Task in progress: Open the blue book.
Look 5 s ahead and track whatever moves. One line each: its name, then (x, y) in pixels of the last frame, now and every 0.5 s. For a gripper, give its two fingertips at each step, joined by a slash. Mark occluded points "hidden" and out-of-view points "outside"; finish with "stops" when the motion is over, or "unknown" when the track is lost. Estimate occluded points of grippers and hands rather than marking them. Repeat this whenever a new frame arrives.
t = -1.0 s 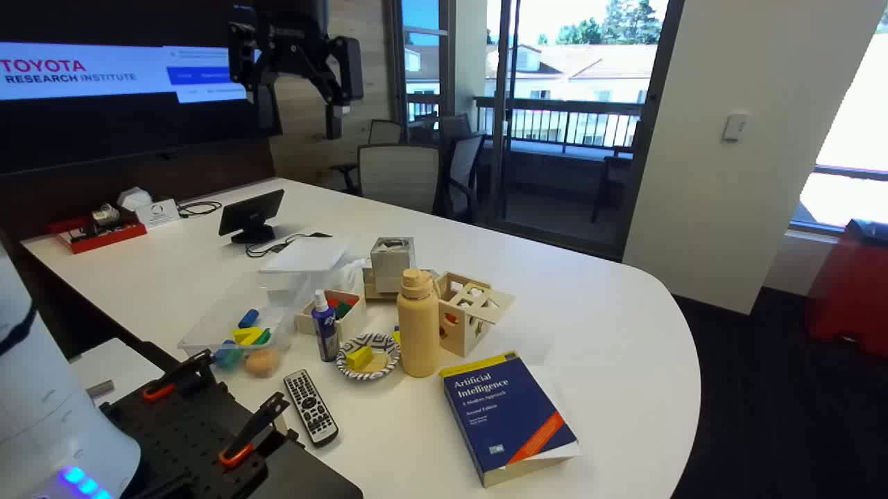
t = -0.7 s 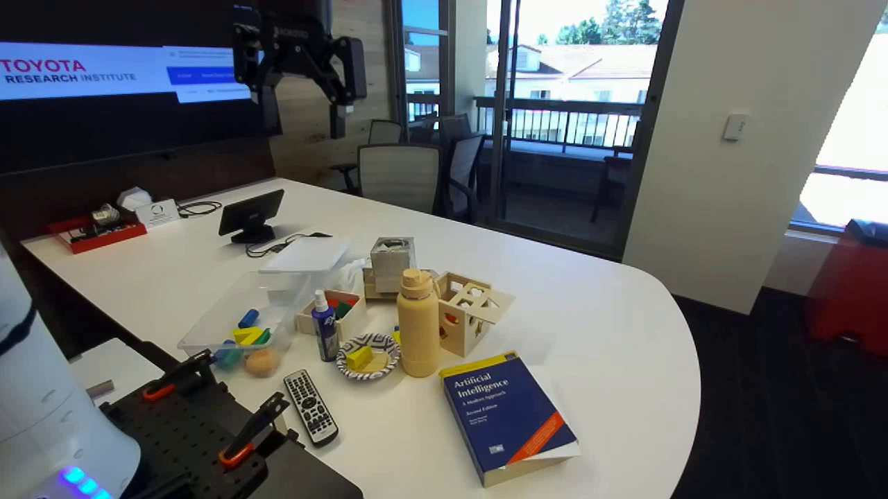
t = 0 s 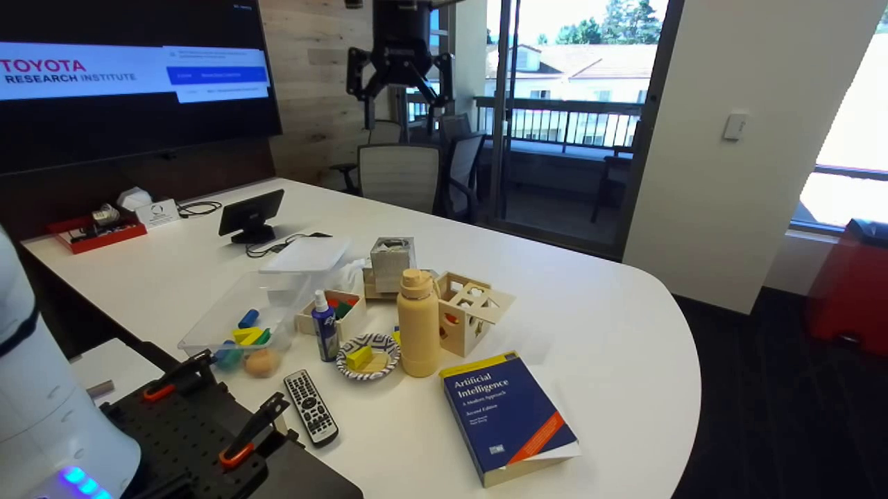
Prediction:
gripper: (430, 135)/(374, 130) (481, 187)/(429, 171) (540, 255)/(490, 236) (550, 322)/(505, 296) (540, 369)/(498, 338) (542, 368)/(500, 337) (532, 368)/(492, 340) (522, 376)/(484, 349) (534, 369)/(497, 345) (554, 371)/(517, 350) (556, 388)/(519, 365)

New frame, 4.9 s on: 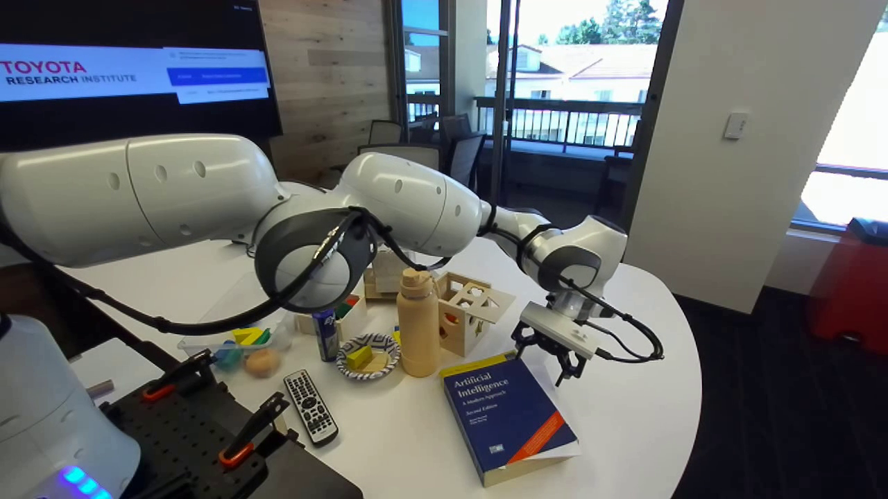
blue book: (509, 417) (509, 417) (505, 418) (503, 417) (501, 414) (499, 412) (492, 416) (483, 422) (465, 425) stops
gripper: (557, 383)/(520, 360) (553, 401)/(516, 376) (544, 405)/(507, 379) (513, 405)/(479, 374) (484, 394)/(453, 358) (463, 388)/(434, 349) (448, 393)/(419, 352) (440, 416)/(410, 373) (422, 440)/(394, 395) (442, 448)/(409, 413) (473, 425)/(438, 395)

